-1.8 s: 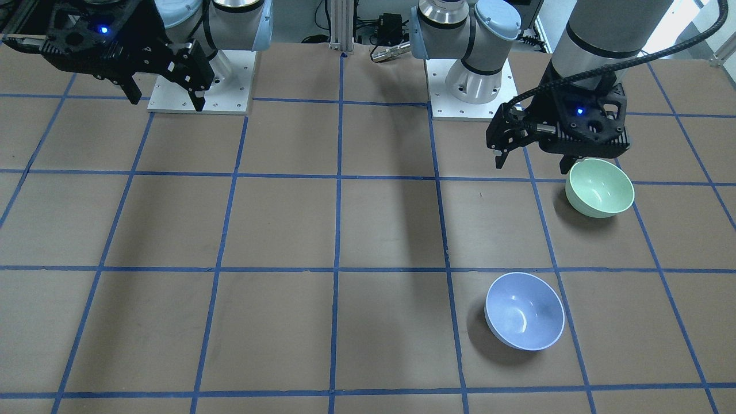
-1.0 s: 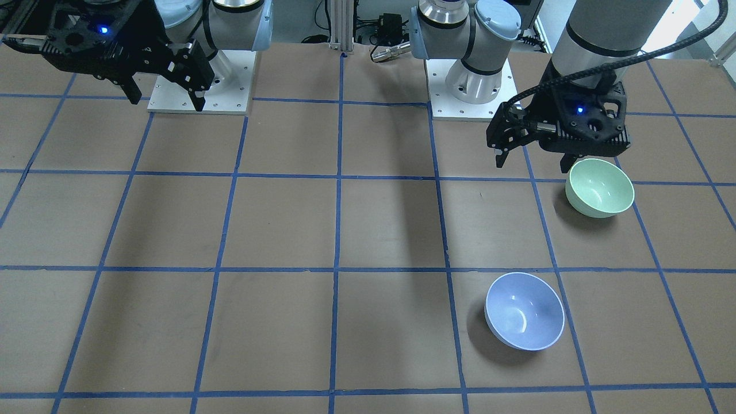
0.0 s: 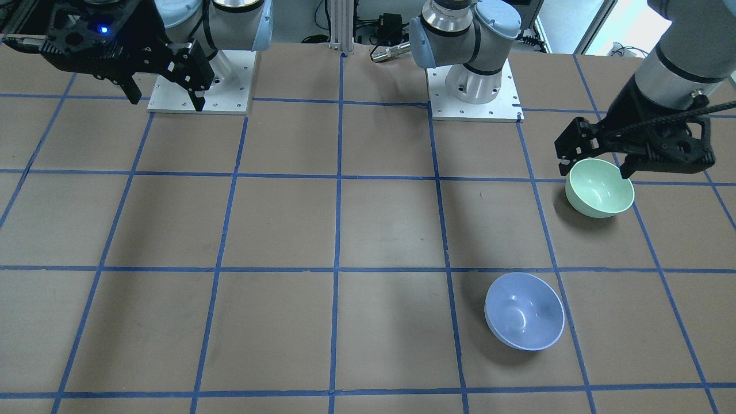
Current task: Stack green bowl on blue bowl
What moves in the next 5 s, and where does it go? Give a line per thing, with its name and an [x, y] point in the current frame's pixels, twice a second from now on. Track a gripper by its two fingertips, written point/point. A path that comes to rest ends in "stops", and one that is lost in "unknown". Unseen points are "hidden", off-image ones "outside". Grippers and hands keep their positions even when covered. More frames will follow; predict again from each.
robot's left gripper: [617, 175]/[562, 172] [656, 177]/[607, 172] [684, 182]/[640, 176] [681, 194]/[640, 189] [664, 199]/[628, 191] [644, 198]/[610, 191] [634, 196]/[601, 188] [630, 195]/[598, 188] [625, 197]/[595, 190] [612, 197]/[600, 195] [613, 198]/[605, 196]

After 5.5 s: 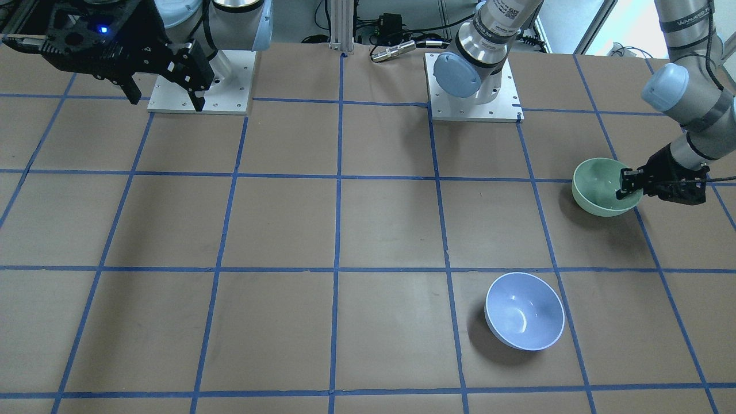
green bowl: [606, 187] [612, 191] [619, 194] [625, 198] [610, 225] [591, 248] [573, 269] [554, 289] [545, 298] [539, 302] [534, 305]
robot's left gripper: [621, 198]/[616, 197] [626, 198]/[622, 197] [637, 199]/[633, 198] [645, 208]/[641, 208] [626, 231]/[622, 230] [601, 258]/[596, 257] [578, 278]/[574, 278] [567, 294]/[563, 294] [560, 303]/[556, 303] [554, 303]/[550, 303] [553, 302]/[549, 302]

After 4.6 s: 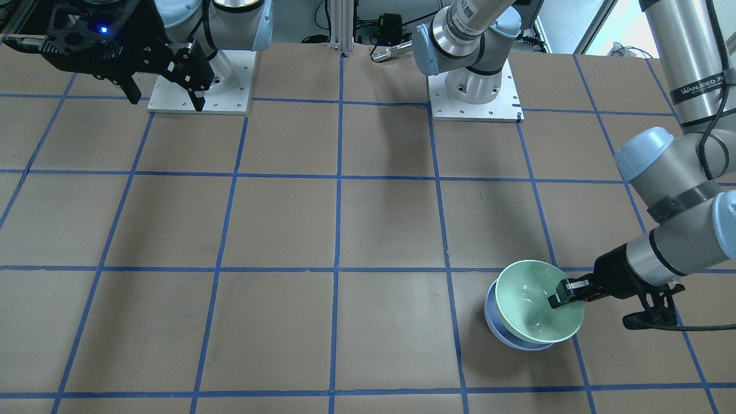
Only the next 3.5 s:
robot's left gripper: [554, 303]/[550, 303] [555, 301]/[547, 302] [571, 296]/[542, 298] [587, 271]/[548, 272] [582, 211]/[529, 210] [554, 172]/[496, 169] [550, 160]/[492, 155] [543, 155]/[486, 150]

